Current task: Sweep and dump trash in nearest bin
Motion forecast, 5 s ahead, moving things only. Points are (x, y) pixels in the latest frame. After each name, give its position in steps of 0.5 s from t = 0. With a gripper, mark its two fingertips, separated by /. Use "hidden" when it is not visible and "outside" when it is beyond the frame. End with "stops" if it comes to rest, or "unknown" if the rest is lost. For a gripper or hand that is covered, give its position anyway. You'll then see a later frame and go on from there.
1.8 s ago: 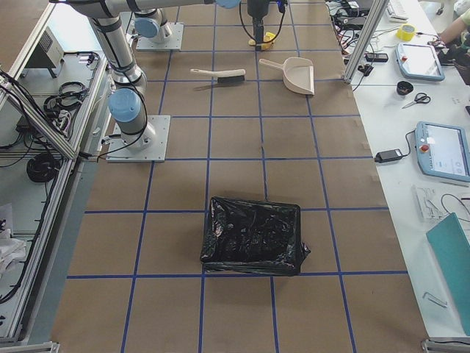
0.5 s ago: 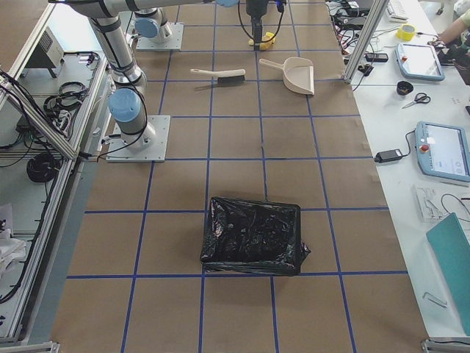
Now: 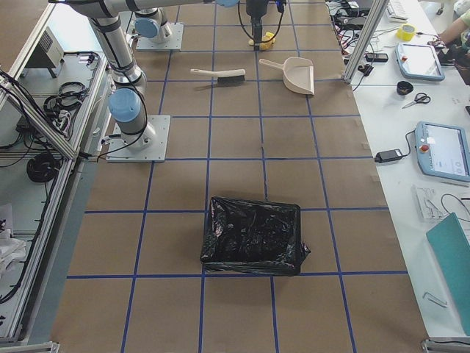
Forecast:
beige hand brush with black bristles: (222, 75) (222, 75) (222, 75) (222, 75) (222, 75) (222, 75) (222, 75) (223, 75) (226, 73) (230, 72) (234, 70)
beige dustpan: (295, 74) (295, 74) (295, 74) (295, 74) (295, 74) (295, 74) (296, 74) (297, 72) (301, 59) (306, 46) (306, 34)
robot's left gripper: outside/(260, 3) (265, 2)/(267, 12) (272, 15)/(275, 24) (276, 34)/(278, 43) (278, 51)/(280, 60) (274, 60)/(275, 69) (269, 65)/(269, 72) (270, 66)/(270, 69) (274, 58)/(274, 62) (280, 42)/(279, 45) (282, 26)/(280, 29)
robot's right gripper: (255, 37)/(256, 51) (255, 37)/(256, 51) (252, 39)/(254, 52) (233, 49)/(234, 63) (215, 56)/(217, 68) (205, 63)/(207, 75) (200, 68)/(201, 79) (198, 70)/(199, 80) (198, 72)/(199, 79) (200, 72)/(200, 76) (210, 66)/(209, 69)

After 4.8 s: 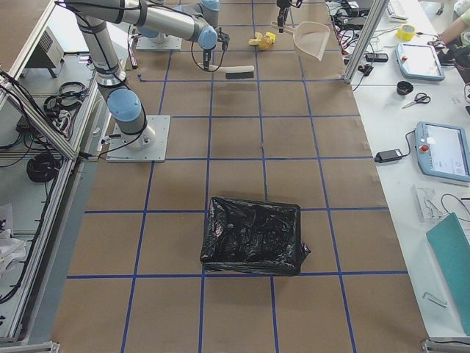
beige hand brush with black bristles: (232, 71) (236, 70) (240, 69) (243, 65) (246, 58) (248, 50) (250, 47) (252, 45) (256, 43) (257, 34) (256, 25)
beige dustpan: (308, 38) (302, 28) (297, 18) (288, 13) (276, 12) (265, 12) (262, 14) (262, 16) (262, 19) stops
yellow sponge piece: (270, 37) (270, 37) (270, 37) (270, 37) (270, 37) (270, 37) (270, 37) (270, 37) (273, 34) (271, 26) (270, 18)
orange-yellow bread roll: (264, 45) (264, 45) (264, 45) (264, 45) (264, 45) (264, 45) (265, 43) (265, 41) (267, 38) (273, 28) (276, 19)
pale curved pastry piece: (256, 40) (256, 40) (256, 40) (256, 40) (256, 40) (256, 40) (257, 39) (257, 38) (259, 36) (260, 27) (260, 19)
robot's left gripper: (281, 32)/(280, 35) (282, 16)/(279, 19) outside/(273, 2) outside outside outside outside outside (262, 1)/outside stops
robot's right gripper: (206, 68)/(205, 71) (213, 64)/(211, 67) (218, 59)/(216, 62) (221, 54)/(219, 56) (228, 46)/(225, 48) (228, 40)/(225, 42) (227, 38)/(225, 40) (230, 36)/(228, 38) (233, 35)/(232, 38) (237, 32)/(236, 35) (232, 25)/(233, 28)

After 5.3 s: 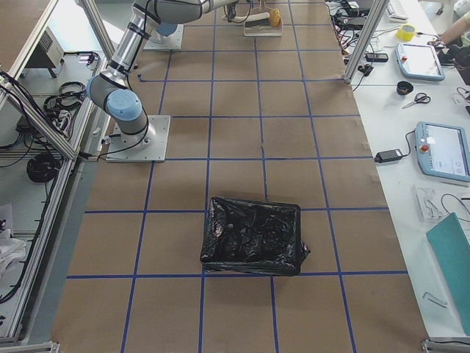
beige hand brush with black bristles: (254, 20) (257, 27) (251, 38) (241, 52) (232, 65) (231, 69) (231, 73) stops
robot's left gripper: (263, 4)/(258, 3) (264, 6)/(259, 5) (264, 0)/outside outside outside outside outside outside outside outside outside
robot's right gripper: (229, 21)/(230, 24) (230, 20)/(231, 23) (233, 32)/(233, 35) (217, 49)/(217, 52) (205, 60)/(204, 63) (205, 64)/(204, 67) (207, 66)/(205, 69) (208, 67)/(207, 70) (209, 65)/(207, 71) (216, 63)/(213, 72) (236, 54)/(235, 65)

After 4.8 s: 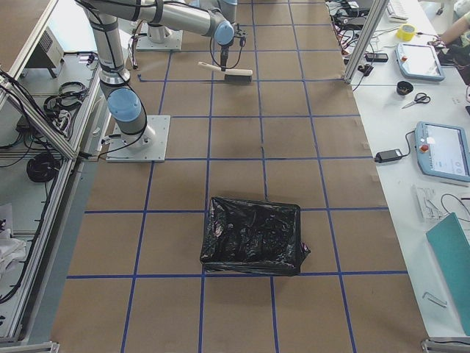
beige dustpan: hidden hidden hidden hidden hidden (302, 1) (300, 12) (298, 33) (298, 52) (297, 68) (296, 71)
robot's left gripper: outside outside outside outside outside outside (272, 1)/(271, 3) (269, 23)/(268, 25) (274, 46)/(274, 48) (272, 61)/(272, 64) (270, 65)/(270, 68)
robot's right gripper: (228, 61)/(226, 70) (246, 45)/(246, 56) (260, 40)/(260, 53) (254, 38)/(254, 52) (251, 39)/(250, 53) stops

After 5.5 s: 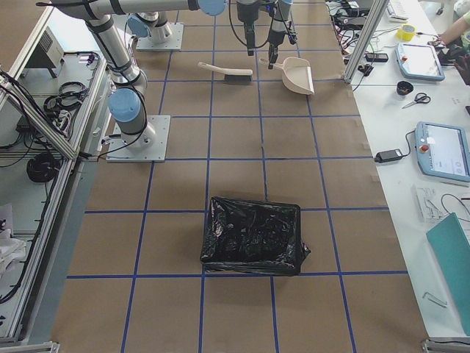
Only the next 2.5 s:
robot's left gripper: (269, 67)/(269, 70) (268, 66)/(269, 70) (270, 56)/(272, 64) (273, 34)/(276, 43) (267, 10)/(270, 19) outside/(257, 3)

